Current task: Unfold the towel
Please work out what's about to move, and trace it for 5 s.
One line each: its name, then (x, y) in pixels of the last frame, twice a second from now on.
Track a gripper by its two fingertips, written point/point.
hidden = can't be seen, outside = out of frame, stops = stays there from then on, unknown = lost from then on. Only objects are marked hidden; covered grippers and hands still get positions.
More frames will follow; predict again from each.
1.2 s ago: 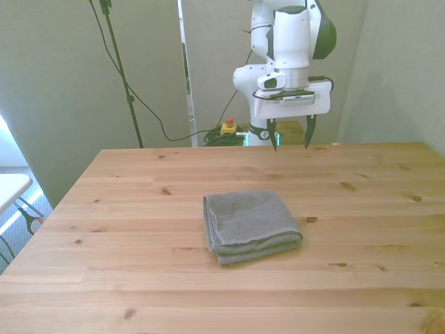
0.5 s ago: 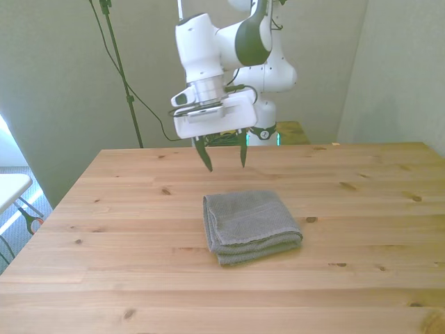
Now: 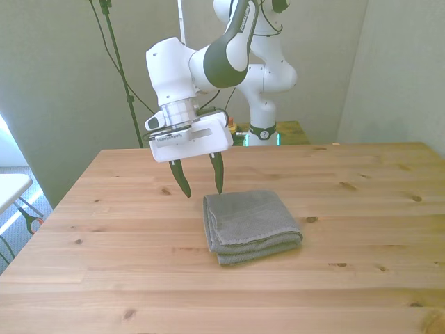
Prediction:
gray towel: (250, 225) (250, 225) (252, 225) (253, 224) (254, 223) (263, 219) (270, 214) (276, 215) (282, 216) (285, 217) (285, 217)
gripper: (191, 192)/(219, 189) (202, 203)/(231, 199) (209, 205)/(233, 201) (215, 204)/(228, 202) (247, 184)/(248, 184) (285, 166)/(285, 166) (304, 156)/(304, 156) (319, 164)/(319, 164) (335, 167)/(335, 164) (328, 163)/(336, 157) (260, 136)/(287, 133)

